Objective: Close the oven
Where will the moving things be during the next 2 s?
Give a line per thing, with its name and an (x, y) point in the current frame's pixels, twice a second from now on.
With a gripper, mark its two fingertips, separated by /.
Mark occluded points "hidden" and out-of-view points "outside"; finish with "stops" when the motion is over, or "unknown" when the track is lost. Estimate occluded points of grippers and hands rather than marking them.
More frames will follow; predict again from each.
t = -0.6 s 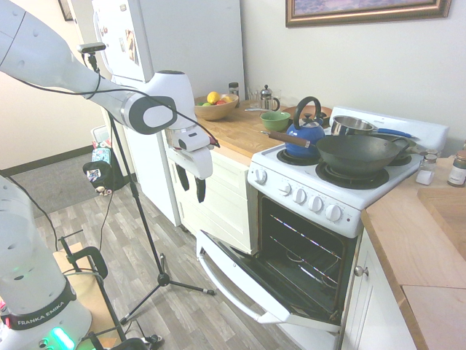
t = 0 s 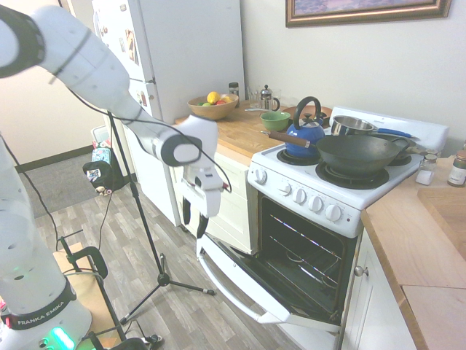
white oven door: (265, 284) (265, 284) (265, 284) (268, 283) (285, 271)
gripper: (201, 233)/(189, 221) (220, 279)/(208, 263) (225, 290)/(210, 276) (233, 283)/(220, 270) (245, 239)/(233, 229)

